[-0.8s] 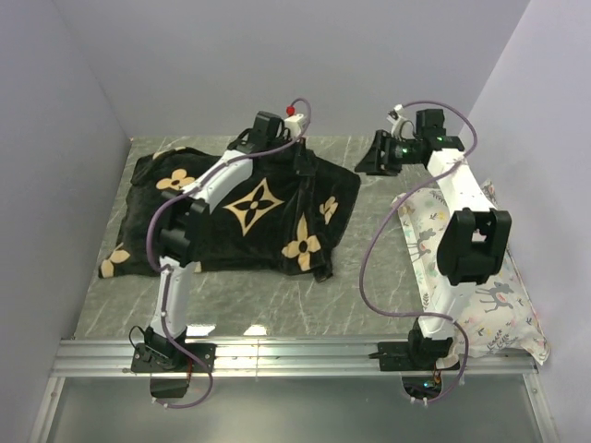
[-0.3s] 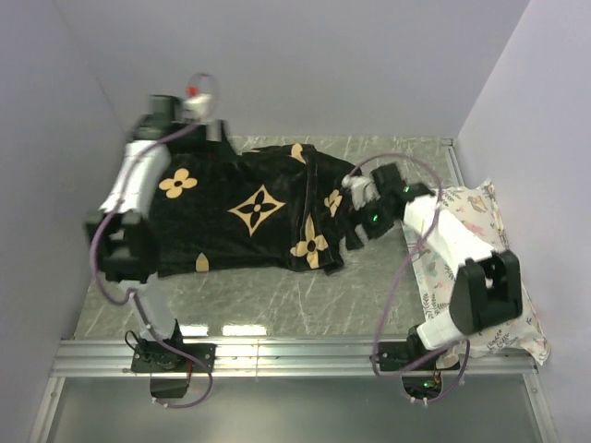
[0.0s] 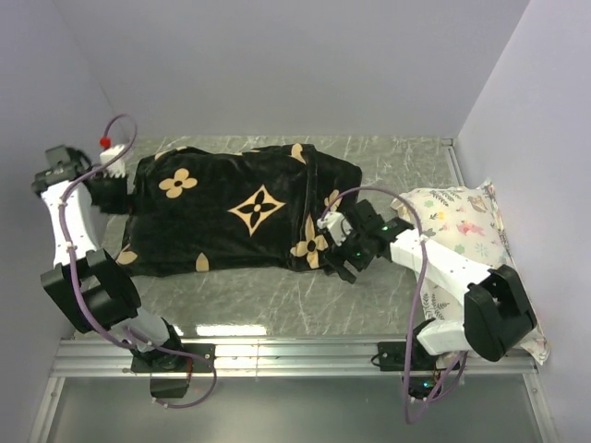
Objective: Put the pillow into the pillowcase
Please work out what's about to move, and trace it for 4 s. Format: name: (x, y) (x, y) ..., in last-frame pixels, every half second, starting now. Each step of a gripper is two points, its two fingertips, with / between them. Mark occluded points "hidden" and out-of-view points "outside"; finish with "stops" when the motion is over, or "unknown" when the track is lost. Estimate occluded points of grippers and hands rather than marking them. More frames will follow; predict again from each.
black pillowcase with tan flowers: (238, 210) (238, 210) (237, 206) (236, 151) (243, 184) (260, 205) (264, 202) stops
robot's left gripper: (134, 209)/(160, 210) (115, 270)/(144, 275) (125, 272)/(126, 272) (93, 156)/(93, 156) (62, 112)/(62, 112) (115, 120)/(115, 120) (97, 140)/(130, 137) (132, 157)/(163, 156) (206, 208)/(234, 215)
robot's right gripper: (342, 277)/(357, 255) (340, 250)/(340, 250) (353, 221)/(353, 221) (378, 155)/(378, 155) (437, 114)/(437, 114) (380, 114)/(380, 114) (390, 124)/(412, 104) (374, 141)/(402, 127) (346, 212)/(371, 203)

